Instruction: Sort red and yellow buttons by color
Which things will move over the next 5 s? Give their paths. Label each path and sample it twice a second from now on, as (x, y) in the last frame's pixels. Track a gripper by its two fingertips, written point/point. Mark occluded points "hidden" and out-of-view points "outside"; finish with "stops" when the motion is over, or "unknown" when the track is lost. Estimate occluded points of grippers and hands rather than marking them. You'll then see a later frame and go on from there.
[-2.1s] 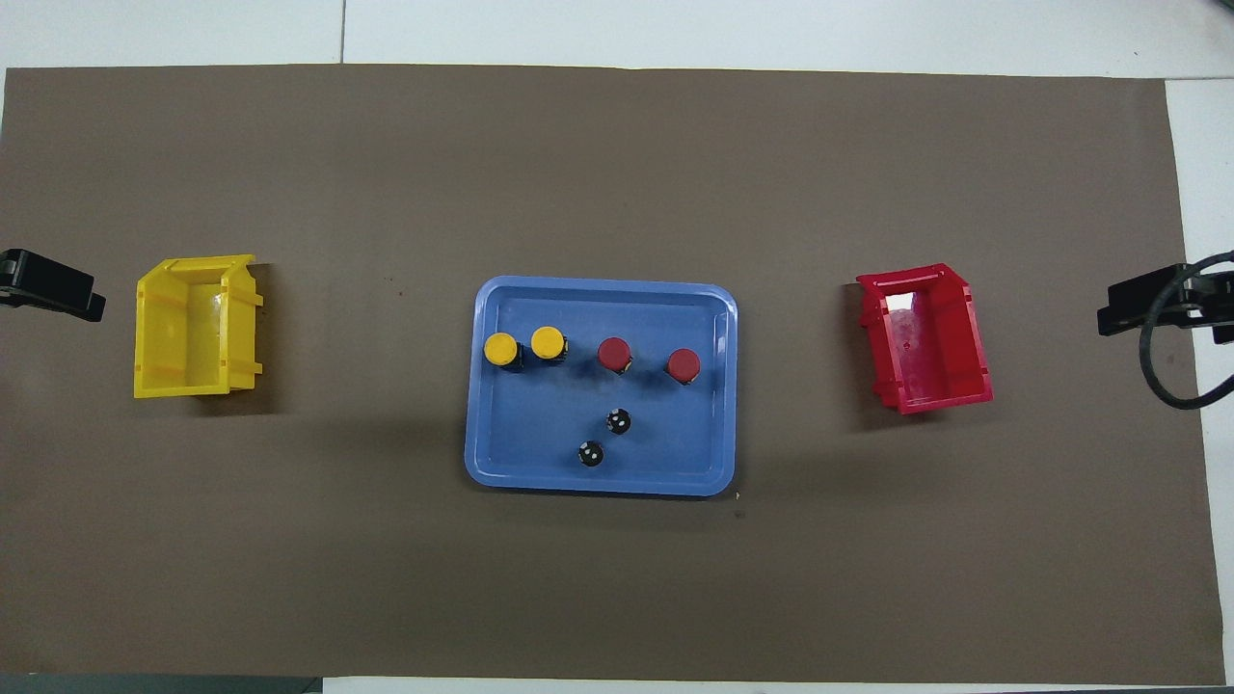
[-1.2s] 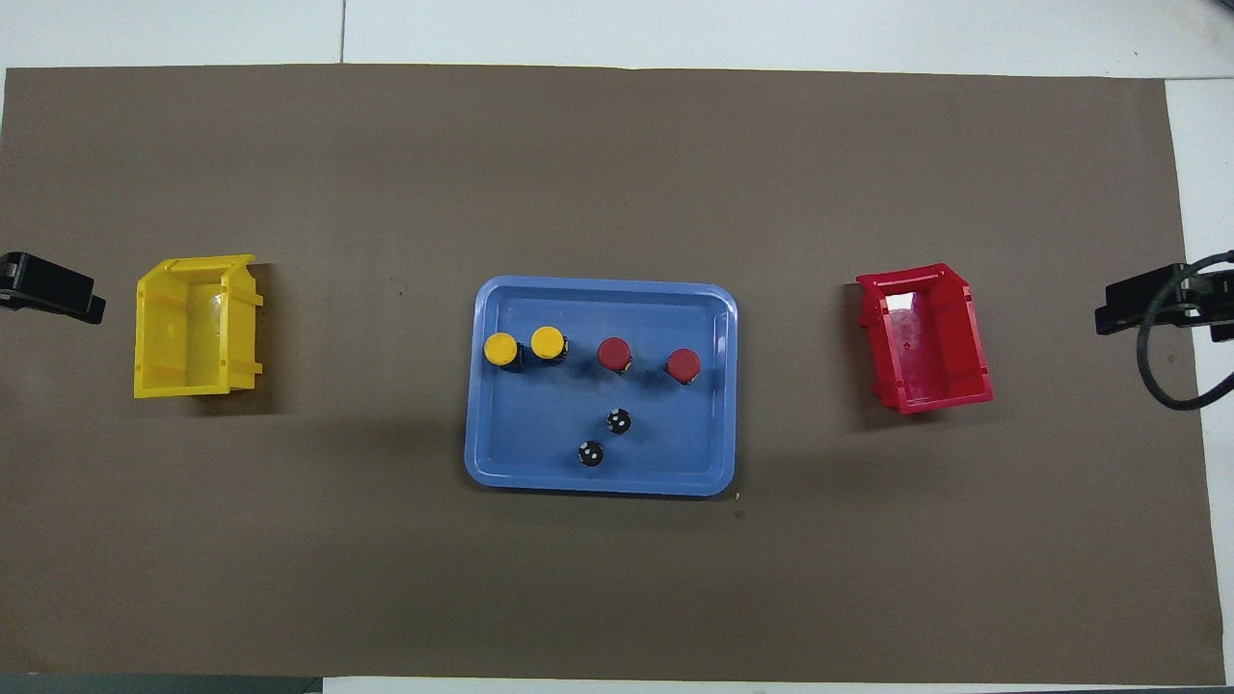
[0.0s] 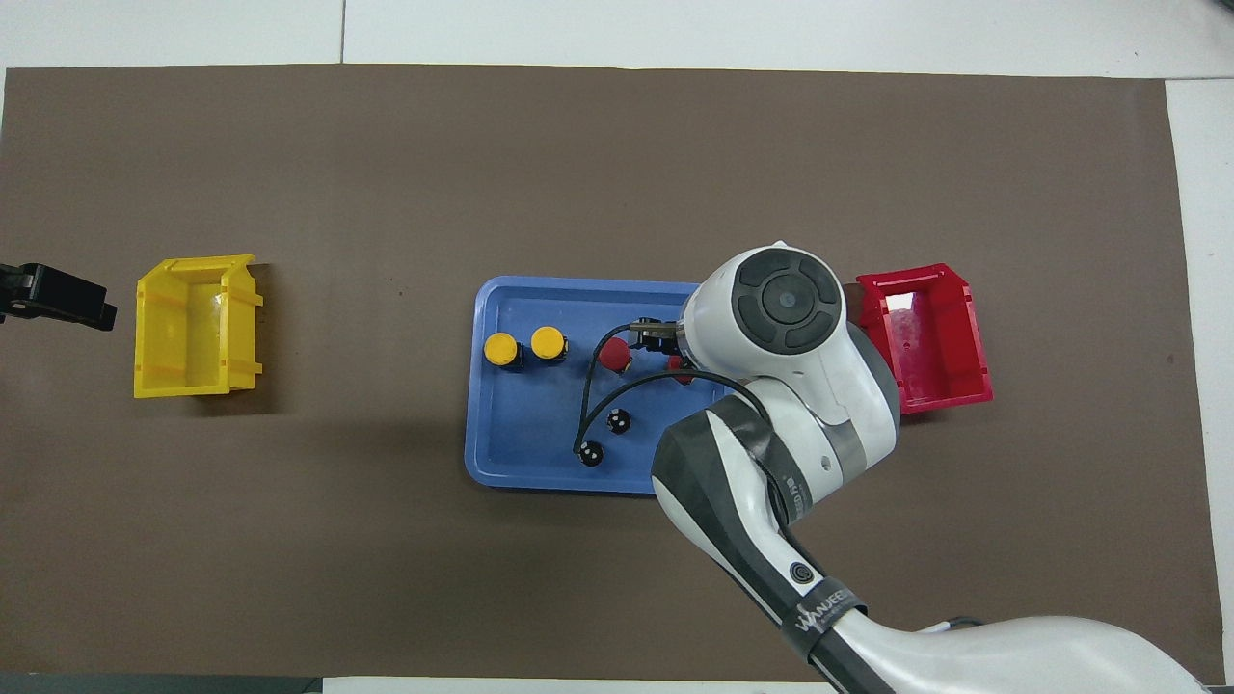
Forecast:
red button: (683, 364) hidden hidden hidden (900, 330) (967, 360) (950, 368) (935, 369) (933, 368) hidden hidden
yellow button: (501, 349) (501, 349) (501, 349) (501, 349) (501, 349) (501, 349) (501, 349) (501, 349) hidden hidden (195, 301)
robot's left gripper: (100, 316)/outside (110, 322)/(9, 316) (116, 327)/(17, 321) (131, 315)/(31, 310) (423, 303)/(340, 306) (518, 322)/(459, 319) (525, 333)/(472, 329) (521, 337)/(469, 337) (513, 351)/(471, 352) (499, 344)/(467, 346) (213, 296)/(173, 299)
robot's right gripper: (730, 351)/(656, 344) (718, 366)/(655, 362) (708, 364)/(660, 361) (711, 341)/(679, 338) (922, 315)/(884, 315) (1008, 342)/(973, 346) (965, 354)/(933, 359) (952, 360)/(922, 365) (952, 360)/(917, 366) (979, 322)/(931, 330) (847, 293)/(789, 291)

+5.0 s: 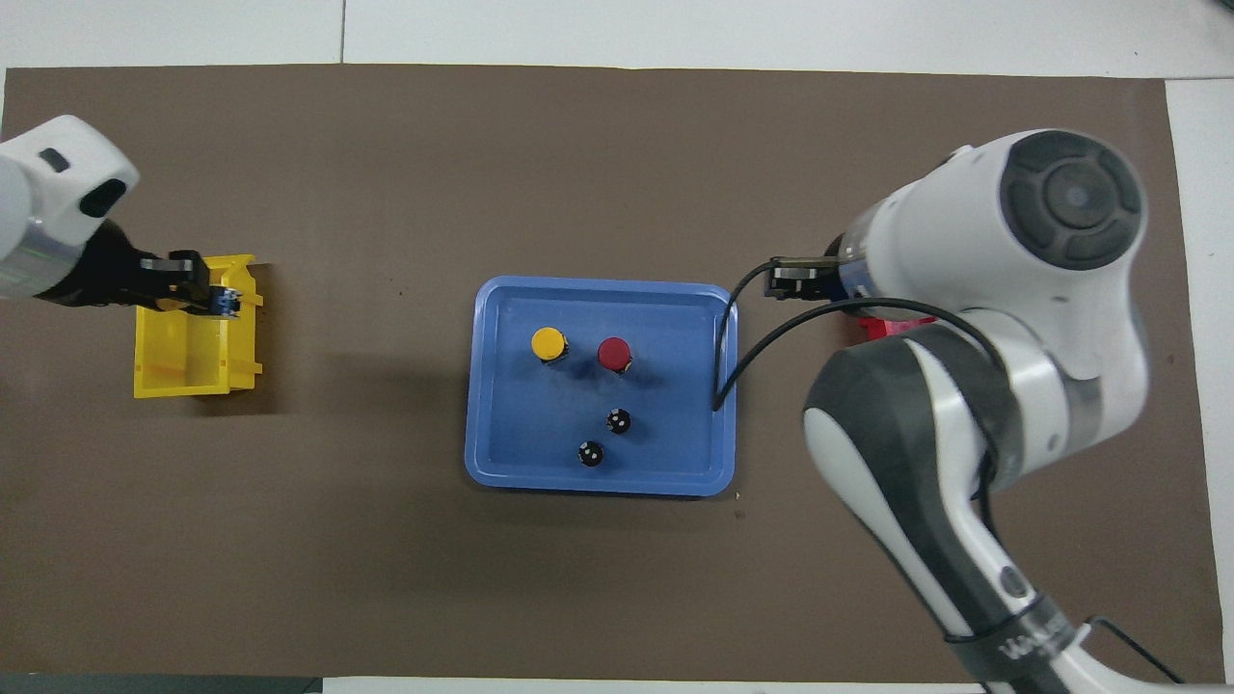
red button: (613, 355) (613, 355) hidden hidden hidden (956, 297) (944, 311) (930, 317) stops
yellow button: (195, 301) (114, 307) (166, 333) (183, 340) (185, 339) hidden (185, 339) (185, 339) (185, 339) hidden (185, 339)
yellow button: (548, 343) (548, 343) (548, 343) (548, 343) (548, 343) (548, 343) (548, 343) (548, 343) hidden (321, 287) (148, 280)
robot's left gripper: (199, 296)/(160, 299) (124, 307)/(87, 309) (180, 337)/(147, 338) (198, 341)/(152, 342) (160, 318)/(91, 320) (418, 290)/(351, 303) (563, 320)/(502, 328) (567, 333)/(520, 342) (540, 325)/(509, 333) (291, 257)/(253, 262) (154, 270)/(119, 272)
robot's right gripper: (835, 293)/(777, 290) (642, 352)/(589, 344) (644, 352)/(592, 347) (632, 350)/(601, 347) (747, 279)/(712, 277) (980, 280)/(943, 283) (956, 295)/(923, 298) (948, 311)/(917, 314) (939, 314)/(909, 317) (985, 292)/(911, 302) (1090, 309)/(996, 320)

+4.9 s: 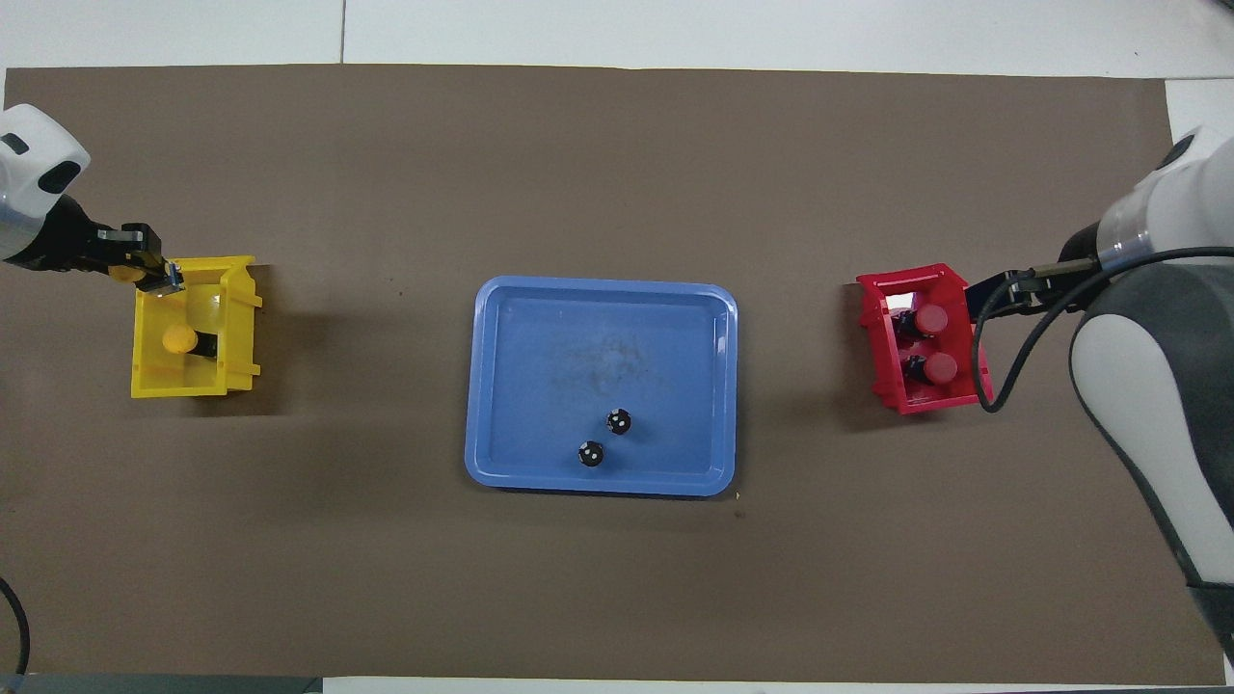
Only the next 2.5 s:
yellow button: (141, 274) (169, 293) (186, 299) stops
robot's left gripper: (152, 262)/(115, 264) (182, 284)/(149, 286) (204, 292)/(172, 293) (205, 288)/(164, 289) (172, 271)/(104, 272) (110, 271)/(12, 268)
robot's right gripper: (1063, 300)/(974, 311) (1179, 316)/(1075, 321) (1207, 308)/(1100, 312) stops

